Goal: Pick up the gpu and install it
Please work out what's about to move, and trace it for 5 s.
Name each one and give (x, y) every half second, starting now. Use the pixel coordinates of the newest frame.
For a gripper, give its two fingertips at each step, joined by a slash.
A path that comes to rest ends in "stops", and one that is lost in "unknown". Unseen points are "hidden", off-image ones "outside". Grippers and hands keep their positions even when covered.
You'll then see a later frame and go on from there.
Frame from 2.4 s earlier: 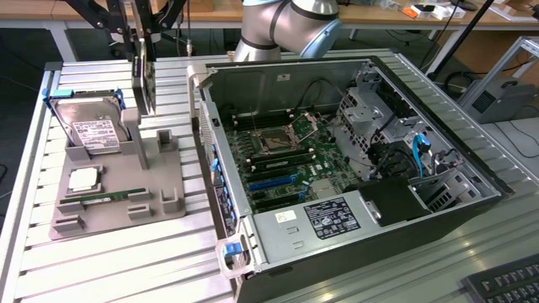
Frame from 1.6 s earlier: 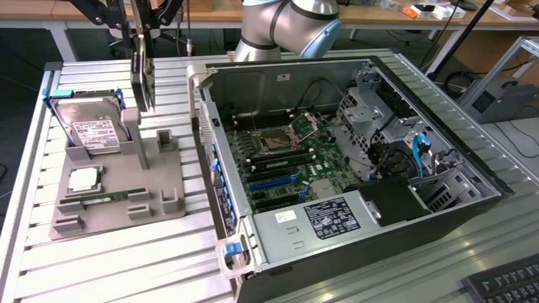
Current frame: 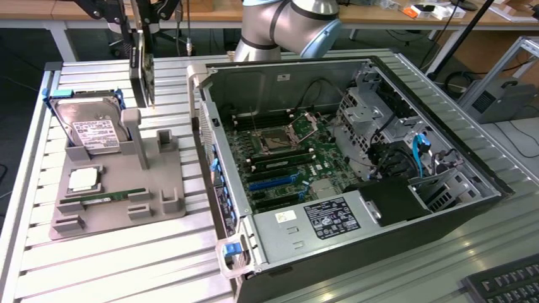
black graphics card: (141, 66) (141, 65) (141, 65) (144, 66) (146, 67) (149, 67) (151, 67) (153, 68) (156, 68) (158, 68) (161, 68)
gripper: (148, 48)/(133, 48) (148, 47)/(133, 47) (148, 47)/(133, 47) (150, 48)/(136, 48) (153, 49)/(139, 49) (156, 50)/(141, 50) (158, 50)/(143, 50) (160, 50)/(145, 50) (162, 50)/(147, 51) (165, 51)/(150, 51) (167, 51)/(153, 51)

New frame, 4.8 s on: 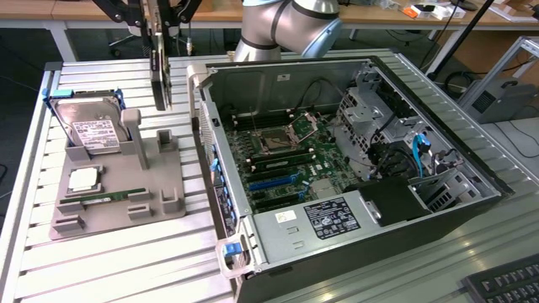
black graphics card: (160, 68) (163, 68) (166, 68) (168, 68) (171, 68) (174, 68) (177, 68) (180, 68) (183, 68) (187, 68) (190, 67)
gripper: (166, 51)/(152, 51) (169, 51)/(154, 51) (172, 51)/(158, 51) (174, 51)/(160, 52) (176, 51)/(162, 52) (180, 51)/(165, 52) (182, 51)/(168, 52) (184, 51)/(170, 52) (187, 51)/(173, 51) (191, 51)/(177, 51) (194, 51)/(180, 51)

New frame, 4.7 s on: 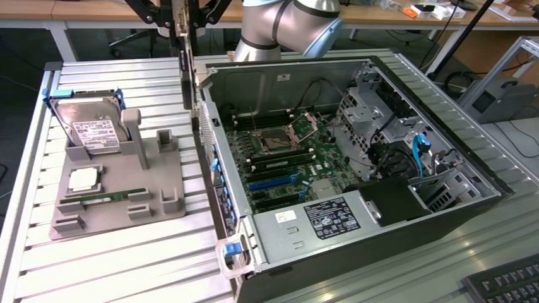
black graphics card: (188, 67) (191, 67) (194, 67) (197, 67) (200, 67) (203, 67) (205, 66) (208, 66) (211, 66) (214, 66) (217, 66)
gripper: (192, 51)/(178, 51) (195, 51)/(181, 51) (198, 51)/(184, 51) (200, 51)/(187, 51) (203, 51)/(189, 51) (206, 51)/(192, 51) (208, 51)/(194, 51) (211, 51)/(198, 51) (214, 51)/(200, 51) (216, 51)/(203, 51) (220, 51)/(207, 51)

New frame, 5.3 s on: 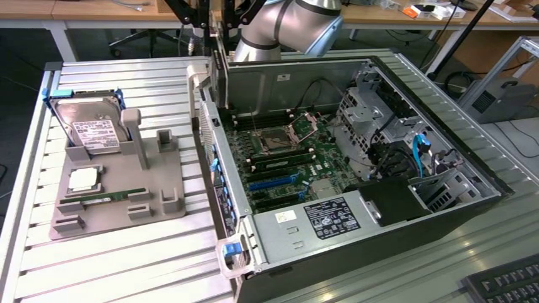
black graphics card: (220, 66) (223, 66) (227, 66) (230, 66) (233, 66) (236, 67) (239, 67) (243, 67) (246, 68) (250, 68) (254, 69)
gripper: (222, 51)/(209, 51) (226, 51)/(213, 52) (229, 52)/(217, 52) (232, 52)/(219, 52) (235, 52)/(222, 52) (238, 52)/(225, 52) (240, 52)/(228, 52) (244, 52)/(232, 53) (247, 52)/(235, 53) (250, 53)/(238, 53) (254, 53)/(242, 53)

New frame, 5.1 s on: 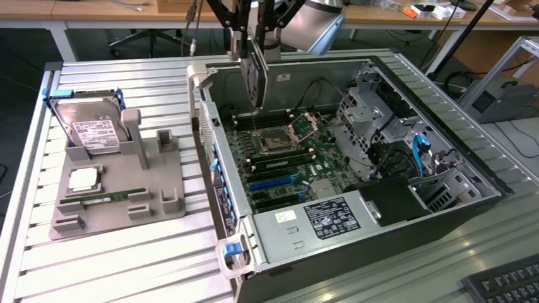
black graphics card: (255, 69) (261, 70) (268, 72) (271, 72) (275, 72) (278, 72) (281, 73) (283, 74) (286, 74) (288, 74) (291, 75)
gripper: (255, 53)/(243, 54) (260, 55)/(248, 55) (266, 56)/(254, 57) (270, 57)/(258, 58) (273, 58)/(261, 59) (275, 59)/(264, 59) (278, 59)/(267, 60) (281, 60)/(269, 60) (283, 60)/(272, 61) (286, 61)/(274, 61) (288, 61)/(277, 62)

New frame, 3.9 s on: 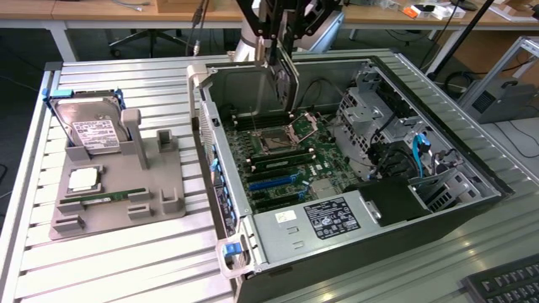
black graphics card: (286, 74) (288, 74) (290, 75) (293, 75) (295, 75) (298, 76) (301, 76) (304, 77) (306, 77) (309, 78) (311, 78)
gripper: (283, 60)/(271, 61) (285, 61)/(274, 61) (287, 61)/(276, 62) (290, 62)/(279, 62) (295, 63)/(284, 63) (297, 63)/(286, 64) (300, 64)/(289, 64) (302, 64)/(291, 65) (305, 65)/(294, 66) (307, 66)/(296, 66) (309, 66)/(299, 67)

